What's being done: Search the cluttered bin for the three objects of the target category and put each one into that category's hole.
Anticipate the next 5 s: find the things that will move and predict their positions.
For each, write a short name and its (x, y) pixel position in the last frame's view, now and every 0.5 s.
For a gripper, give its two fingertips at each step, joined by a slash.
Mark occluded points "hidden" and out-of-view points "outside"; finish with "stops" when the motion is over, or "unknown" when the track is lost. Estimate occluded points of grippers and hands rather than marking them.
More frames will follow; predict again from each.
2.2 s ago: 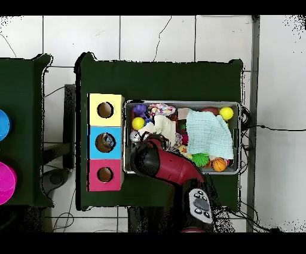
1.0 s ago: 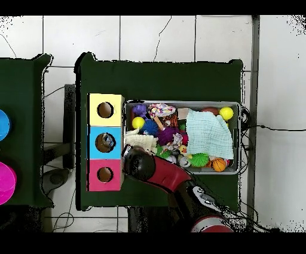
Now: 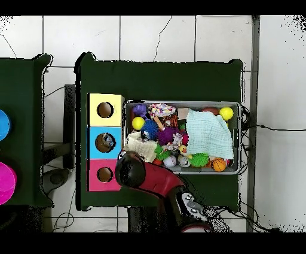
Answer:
robot gripper: (122, 152)/(135, 155) (119, 153)/(135, 159) (123, 149)/(140, 153) (149, 129)/(164, 135) (183, 123)/(197, 130) (205, 127)/(219, 134) (201, 130)/(213, 135) (192, 129)/(204, 133) (191, 126)/(202, 130) (197, 127)/(209, 132) (204, 132)/(215, 138)

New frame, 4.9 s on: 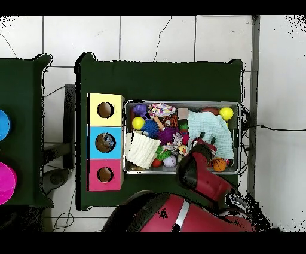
light blue cloth: (210, 135) (211, 135) (212, 135) (205, 129) (186, 126) (183, 128) (177, 132) stops
robot gripper: (203, 133)/(214, 138) (206, 131)/(216, 136) (207, 133)/(211, 135) (194, 130)/(199, 132) (178, 126)/(183, 127) (166, 136)/(174, 137) (154, 141)/(167, 142) (144, 138)/(159, 140) (144, 139)/(159, 141) (163, 141)/(177, 145) (187, 142)/(200, 147)

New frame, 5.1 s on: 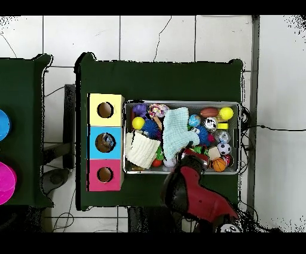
robot gripper: (192, 142)/(205, 147) (210, 142)/(223, 147) (216, 137)/(228, 142) (215, 138)/(227, 142) (215, 138)/(227, 143) (216, 139)/(227, 143) (217, 140)/(228, 143) (217, 133)/(229, 135) (216, 123)/(228, 124) (214, 118)/(225, 119) (210, 115)/(222, 116)

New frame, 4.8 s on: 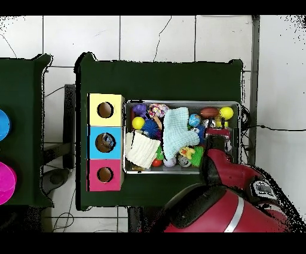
robot gripper: (212, 118)/(224, 119) (206, 110)/(219, 111) (213, 97)/(228, 100) (223, 114)/(237, 121) (220, 130)/(231, 137) (215, 131)/(226, 137) (213, 131)/(224, 137) (213, 130)/(224, 137) (214, 130)/(226, 137) (216, 129)/(228, 136) (219, 127)/(229, 132)

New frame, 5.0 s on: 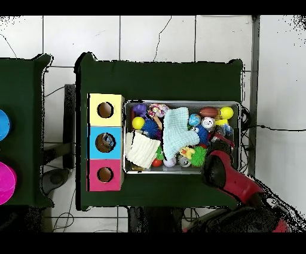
clear plastic bottle: (224, 131) (224, 131) (224, 131) (224, 130) (223, 129) (222, 129) (217, 129) (214, 127) (211, 125) (210, 124) (209, 120)
silver drink can: (208, 123) (208, 124) (208, 124) (208, 123) (208, 123) (206, 122) (202, 120) (200, 118) (199, 114) (198, 112) (196, 111)
robot gripper: (219, 127)/(229, 132) (219, 127)/(229, 132) (218, 127)/(229, 132) (218, 128)/(229, 131) (218, 128)/(229, 131) (218, 129)/(228, 130) (213, 127)/(223, 127) (210, 126)/(220, 126) (208, 125)/(218, 125) (207, 124)/(217, 124) (207, 119)/(216, 120)

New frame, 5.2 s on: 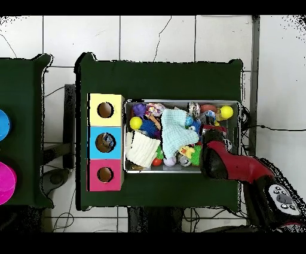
clear plastic bottle: (208, 118) (209, 122) hidden (213, 126) (213, 127) (213, 126) (212, 127) (211, 128) (216, 129) (223, 130) (223, 130)
silver drink can: (194, 110) (199, 112) stops
yellow block: (217, 124) hidden hidden hidden hidden hidden hidden (214, 134) (215, 136) (219, 137) (219, 137)
robot gripper: (207, 116)/(216, 117) (209, 102)/(216, 103) (210, 97)/(221, 100) (211, 110)/(229, 114) (211, 117)/(229, 123) (212, 118)/(229, 125) (212, 123)/(228, 130) (210, 130)/(225, 137) (211, 136)/(224, 142) (214, 139)/(227, 144) (214, 140)/(227, 145)

